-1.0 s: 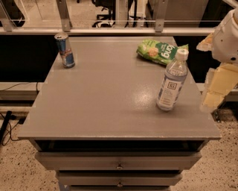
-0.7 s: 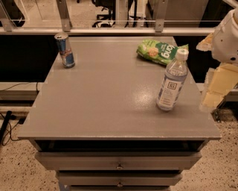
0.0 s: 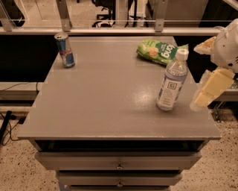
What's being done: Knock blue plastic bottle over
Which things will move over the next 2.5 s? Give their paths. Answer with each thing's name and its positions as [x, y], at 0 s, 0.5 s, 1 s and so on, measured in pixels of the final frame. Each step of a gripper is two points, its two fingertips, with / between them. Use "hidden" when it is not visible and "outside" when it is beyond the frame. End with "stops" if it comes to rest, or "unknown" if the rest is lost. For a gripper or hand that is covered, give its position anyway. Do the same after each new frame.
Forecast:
clear plastic bottle with blue and white label: [173, 82] [173, 82] [173, 82] [163, 78] [135, 68] [112, 78]
robot gripper: [194, 108]/[194, 50] [184, 107]/[191, 55] [174, 104]/[184, 59] [159, 97]/[170, 58] [135, 87]/[148, 51] [141, 83]/[155, 46]

